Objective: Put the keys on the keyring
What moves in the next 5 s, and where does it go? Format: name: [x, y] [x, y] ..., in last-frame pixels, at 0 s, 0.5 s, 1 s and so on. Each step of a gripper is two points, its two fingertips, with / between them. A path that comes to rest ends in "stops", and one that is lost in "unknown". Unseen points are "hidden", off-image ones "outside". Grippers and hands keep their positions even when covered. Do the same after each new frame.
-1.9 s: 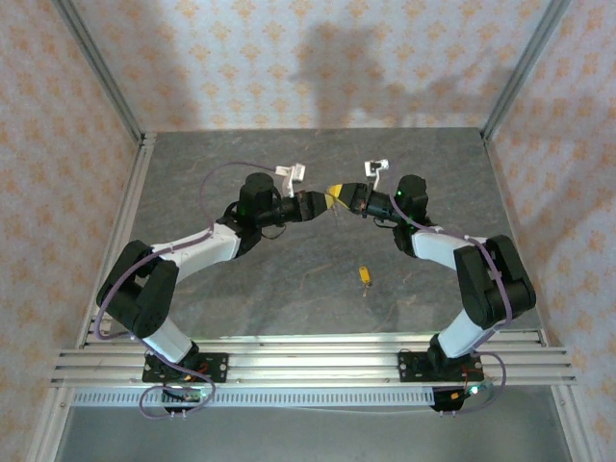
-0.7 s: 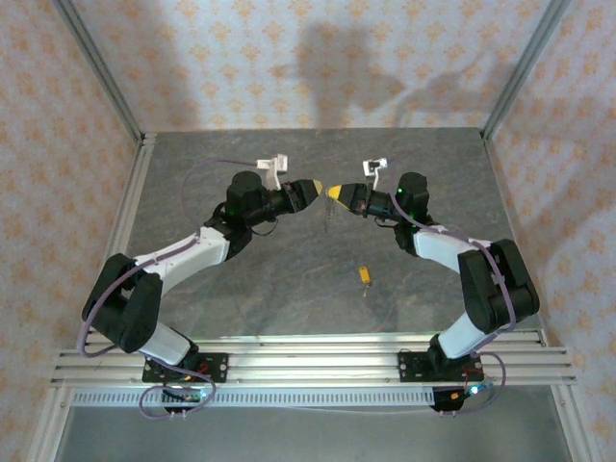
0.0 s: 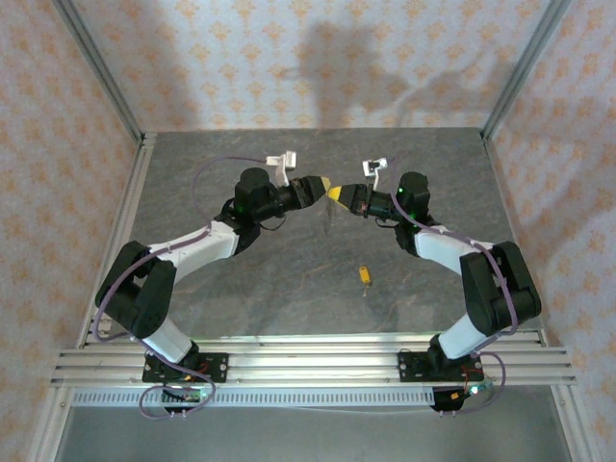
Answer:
robot's left gripper: [323, 183]/[329, 182] [327, 185]/[331, 184] [331, 184]/[333, 184] [331, 184]/[331, 184] [331, 184]/[331, 184] [331, 185]/[331, 185] [326, 187]/[331, 185] [326, 187]/[329, 185] [330, 187]/[333, 185] [333, 187]/[336, 186] [336, 185]/[336, 185]

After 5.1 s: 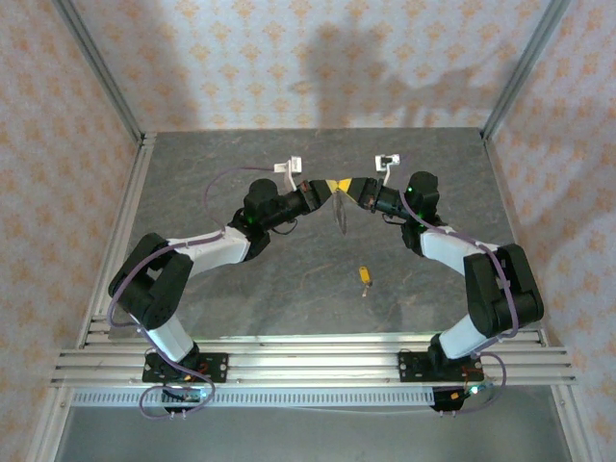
metal keyring plate with rings: [340, 211] [342, 210] [350, 209] [348, 209] [345, 209] [349, 207] stops
robot's left gripper: [336, 185]/[336, 185] [338, 188]/[338, 188] [338, 187]/[338, 187] [338, 186]/[338, 186] [338, 185]/[338, 185] [328, 181]/[337, 174] [336, 178]/[340, 174] [341, 180]/[345, 177] [343, 182]/[347, 179] stops
robot's right gripper: [339, 184]/[339, 184] [343, 182]/[344, 185] [344, 182]/[346, 185] [344, 185]/[345, 186] [345, 185]/[345, 185] [351, 186]/[351, 186] stops

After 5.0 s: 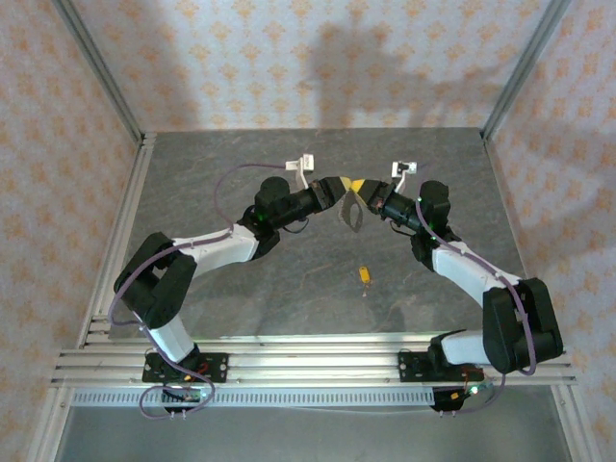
metal keyring plate with rings: [350, 211] [351, 210] [350, 210] [348, 209] [343, 208] [329, 206] [320, 204] [320, 209] [319, 210] [320, 209] [325, 211]
key with yellow tag: [365, 279] [365, 279] [365, 279] [365, 279] [365, 279] [365, 279] [365, 279] [365, 279] [365, 279] [363, 277] [365, 252]
robot's left gripper: [346, 184]/[350, 182] [348, 183]/[350, 182] [349, 182]/[350, 181] [349, 181]/[349, 181] [336, 182]/[336, 182] [320, 171]/[320, 171] [314, 176]/[314, 176] [314, 179]/[314, 179] [317, 181]/[317, 181] [318, 182]/[318, 182] [329, 189]/[329, 189]
robot's right gripper: [353, 185]/[353, 185] [353, 183]/[353, 183] [354, 182]/[354, 182] [354, 180]/[354, 181] [379, 177]/[383, 186] [375, 255]/[384, 262] [380, 283]/[388, 290] [373, 276]/[380, 282] [370, 276]/[375, 280] [371, 275]/[371, 275] [368, 243]/[368, 243]

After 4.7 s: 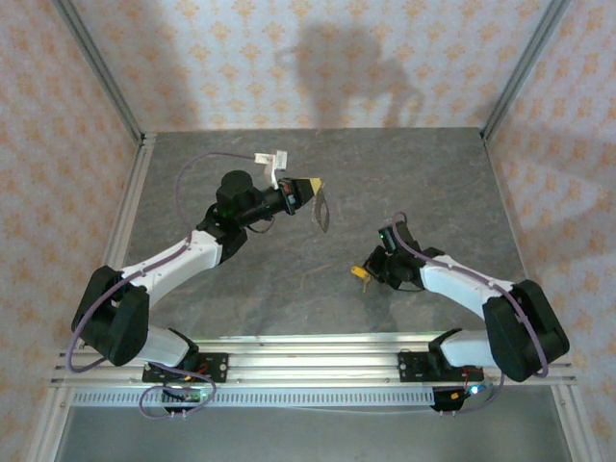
metal keyring plate with rings: [321, 209] [329, 213] [336, 216] [340, 215] [344, 215] [344, 215] [344, 217] [345, 217] [348, 216] stops
key with yellow tag: [362, 276] [367, 237] [369, 205] [362, 202] [357, 200] [354, 200] [353, 200] [352, 200] [351, 202] [351, 207] [352, 208]
robot's left gripper: [319, 181]/[319, 181] [328, 192]/[328, 192] [334, 189]/[334, 189] [341, 191]/[341, 191] [344, 184]/[344, 184] [347, 186]/[347, 186] [349, 188]/[349, 188] [349, 189]/[349, 189] [349, 189]/[349, 189] [348, 185]/[348, 185] [347, 183]/[347, 183]
robot's right gripper: [370, 269]/[370, 269] [373, 227]/[373, 227] [376, 192]/[376, 192] [366, 180]/[366, 180] [361, 187]/[361, 187] [356, 186]/[356, 186] [355, 185]/[355, 185] [359, 183]/[359, 183] [357, 187]/[357, 187] [355, 197]/[355, 197] [371, 186]/[371, 186]

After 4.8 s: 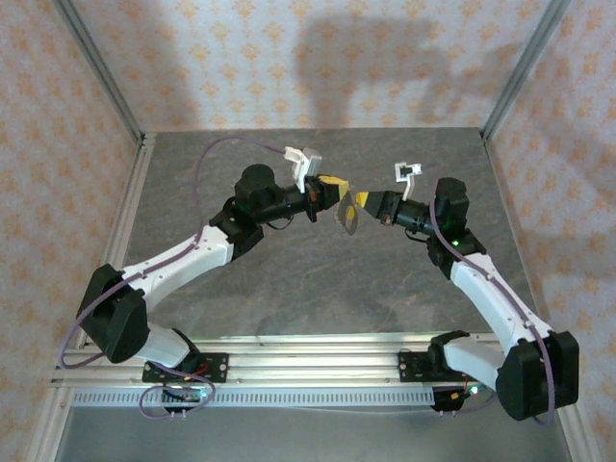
metal keyring plate with rings: [346, 212] [347, 213] [347, 214] [349, 214] [350, 215] [350, 215] [347, 215] [349, 210] [346, 199] [346, 190] [347, 187]
key with yellow tag: [351, 212] [353, 203] [354, 194] [353, 195] [352, 195] [357, 199] [355, 199] [356, 193] [355, 184] [356, 173] [355, 171]
robot's left gripper: [347, 184]/[347, 184] [346, 183]/[346, 183] [347, 184]/[347, 184] [348, 185]/[348, 185] [349, 186]/[349, 186] [349, 186]/[349, 186] [349, 185]/[349, 185] [350, 182]/[350, 182] [350, 169]/[350, 169] [350, 158]/[350, 158] [349, 153]/[349, 153]
robot's right gripper: [358, 196]/[358, 196] [373, 179]/[373, 179] [360, 179]/[360, 179] [357, 179]/[357, 179] [359, 178]/[359, 178] [360, 181]/[360, 181] [355, 190]/[355, 190] [374, 180]/[378, 181] [375, 154]/[377, 156] [362, 150]/[363, 152] [358, 153]/[359, 154]

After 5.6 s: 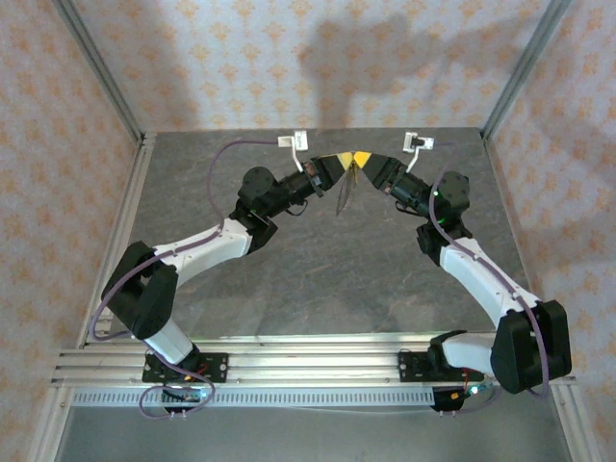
key with yellow tag: [354, 172] [354, 174] [355, 174] [353, 176] [350, 180] [348, 180] [348, 184] [346, 186] [348, 184] [351, 184] [356, 185]
robot's left gripper: [350, 155]/[350, 155] [351, 155]/[351, 155] [352, 154]/[352, 154] [353, 153]/[353, 153] [347, 154]/[352, 154] [325, 148]/[333, 148] [333, 146]/[339, 148] [344, 158]/[348, 160] [346, 162]/[349, 164] [351, 165]/[351, 165] [353, 166]/[353, 166]
robot's right gripper: [356, 155]/[357, 156] [357, 159]/[357, 159] [358, 158]/[358, 158] [359, 156]/[359, 156] [355, 164]/[355, 164] [352, 167]/[352, 167] [349, 169]/[349, 169] [349, 169]/[349, 169] [352, 167]/[352, 167] [353, 166]/[353, 166] [371, 164]/[373, 166]

